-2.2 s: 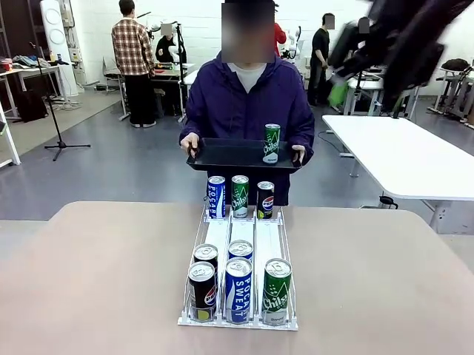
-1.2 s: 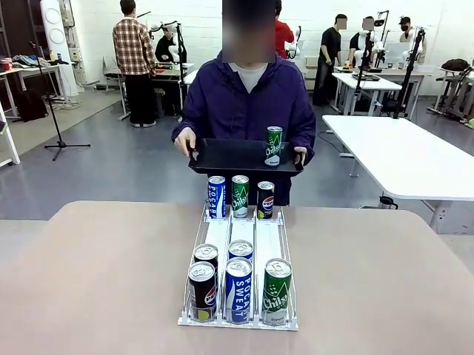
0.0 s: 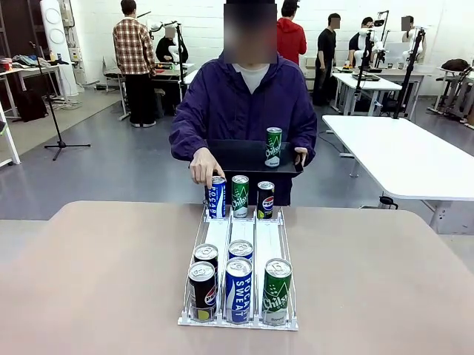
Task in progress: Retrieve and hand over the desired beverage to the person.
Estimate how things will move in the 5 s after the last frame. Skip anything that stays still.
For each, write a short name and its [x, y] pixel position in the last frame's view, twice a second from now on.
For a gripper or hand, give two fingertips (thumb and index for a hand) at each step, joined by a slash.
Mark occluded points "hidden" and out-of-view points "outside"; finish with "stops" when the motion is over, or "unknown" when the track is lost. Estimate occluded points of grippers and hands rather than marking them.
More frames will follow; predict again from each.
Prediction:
blue Pocari Sweat can: [216, 197] [217, 183] [215, 144] [214, 136] [216, 153] [218, 188] [218, 196] stops
hand on the left: [224, 178]/[210, 187] [224, 162]/[209, 173] [222, 121]/[206, 130] [223, 112]/[206, 121] [224, 129]/[208, 139] [226, 167]/[211, 178] [222, 172]/[207, 181] [201, 160]/[194, 169] [185, 153]/[186, 163] [188, 150]/[187, 159] [194, 142]/[190, 150]
robot's left gripper: outside/[5, 131] outside/[5, 131] outside/[5, 131] outside/[5, 131] outside/[5, 131] outside/[5, 131] outside/[5, 131] outside/[5, 131] [22, 125]/[29, 134] [159, 153]/[128, 160] [203, 195]/[165, 191]

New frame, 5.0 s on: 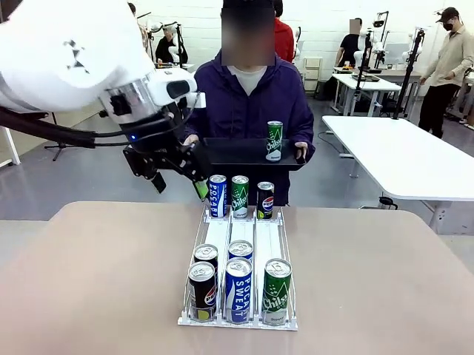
robot's left gripper: [203, 195]/[165, 191] [204, 197]/[167, 193] [204, 197]/[167, 192] [226, 214]/[187, 208] [251, 236]/[206, 236] [256, 254]/[211, 254] [256, 254]/[211, 254] [257, 260]/[212, 258] [260, 271]/[216, 264] stops

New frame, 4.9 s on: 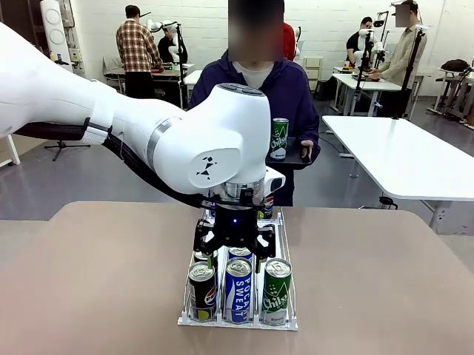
black serving tray: [251, 153] [251, 153] [252, 154] [252, 154] [252, 154] [252, 153] [251, 152] [250, 150] [248, 151] [246, 164] [243, 177]
green Chilsung can: [279, 139] [279, 139] [280, 140] [280, 140] [281, 139] [281, 139] [280, 137] [279, 136] [280, 136] [281, 148] [282, 160]
blue Pocari Sweat can: [238, 291] [238, 291] [237, 291] [236, 291] [236, 291] [232, 269] [225, 223] [229, 186] stops
blue Pocari Sweat can: [240, 271] [240, 271] [240, 271] [240, 271] [240, 271] [240, 284] [239, 291] stops
hand on the left: outside outside outside outside outside [203, 138]/[196, 151] [202, 140]/[196, 150] [196, 138]/[195, 149] [189, 136]/[189, 148] [181, 148]/[182, 162] [173, 159]/[175, 175]
hand on the right: [301, 143]/[304, 156] [302, 143]/[304, 156] [302, 143]/[304, 157] [303, 143]/[305, 157] [303, 143]/[305, 157] [303, 143]/[305, 156] [304, 141]/[305, 155] [306, 138]/[307, 153] [308, 136]/[308, 154] [307, 148]/[310, 167] [306, 159]/[313, 180]
robot's left gripper: [257, 270]/[214, 266] [256, 271]/[213, 267] [253, 274]/[216, 272] [241, 275]/[230, 275] [236, 276]/[236, 276] [250, 263]/[222, 260] [242, 203]/[209, 198] [246, 162]/[214, 158] stops

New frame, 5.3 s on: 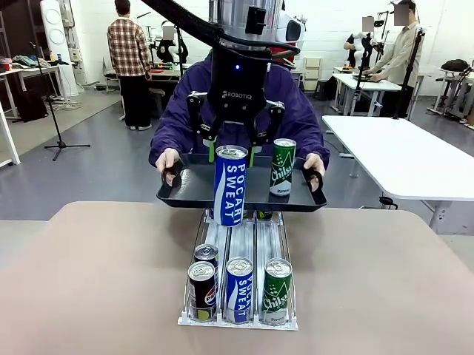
black serving tray: [241, 184] [242, 184] [242, 184] [242, 184] [241, 183] [244, 183] [246, 183] [246, 182] [246, 185] [246, 183] [257, 165]
green Chilsung can: [282, 167] [283, 166] [283, 166] [283, 166] [282, 165] [284, 165] [287, 165] [287, 164] [286, 169] [286, 168] [294, 150]
blue Pocari Sweat can: [230, 186] [226, 175] [212, 158] [188, 138] [189, 140] [192, 143] [197, 152] [197, 160] [197, 170] [198, 167] [212, 150]
hand on the left: [169, 166]/[170, 183] [169, 166]/[170, 183] [169, 165]/[170, 183] [169, 165]/[169, 182] [168, 164]/[169, 181] [170, 164]/[172, 182] [171, 164]/[173, 182] [172, 164]/[174, 181] [173, 169]/[175, 187] [175, 166]/[176, 184] [187, 151]/[189, 166]
hand on the right: [306, 166]/[314, 188] [308, 165]/[315, 186] [310, 164]/[316, 186] [312, 165]/[316, 186] [311, 164]/[314, 186] [313, 164]/[317, 185] [315, 164]/[318, 185] [315, 164]/[318, 185] [314, 169]/[317, 189] [315, 167]/[316, 187] [315, 150]/[321, 168]
robot's left gripper: [248, 165]/[216, 160] [248, 165]/[216, 160] [220, 123]/[193, 122] [198, 119]/[174, 119] [199, 121]/[175, 121] [203, 123]/[180, 123] [208, 137]/[186, 136] [208, 146]/[186, 144] [213, 142]/[183, 140] [216, 139]/[180, 137] [211, 129]/[175, 123]

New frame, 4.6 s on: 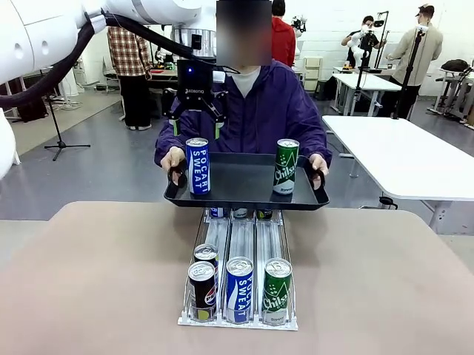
black serving tray: [247, 183] [260, 161] [291, 147] [334, 140] [361, 135] [385, 137] [406, 148] [416, 158] [417, 162] stops
green Chilsung can: [286, 167] [296, 145] [323, 130] [360, 120] [380, 115] [387, 119] [399, 128] [408, 139] stops
blue Pocari Sweat can: [199, 166] [216, 146] [258, 134] [318, 128] [368, 126] [404, 131] [429, 142] [440, 156] [440, 159] stops
hand on the left: [175, 165]/[176, 183] [191, 147]/[192, 162] [229, 140]/[234, 155] [286, 136]/[293, 151] [344, 141]/[348, 150] [391, 149]/[390, 155] [423, 160]/[420, 167] [438, 177]/[436, 183] stops
hand on the right: [315, 166]/[316, 186] [315, 146]/[322, 164] [322, 129]/[330, 142] [339, 118]/[351, 125] [345, 114]/[362, 120] [348, 119]/[364, 124] [366, 129]/[378, 133] [378, 141]/[387, 143] stops
robot's left gripper: [216, 139]/[180, 137] [205, 125]/[169, 119] [157, 130]/[119, 123] [137, 141]/[97, 137] [140, 141]/[100, 136] [140, 141]/[100, 136] [133, 132]/[96, 130] [63, 123]/[47, 130] [25, 118]/[19, 126] stops

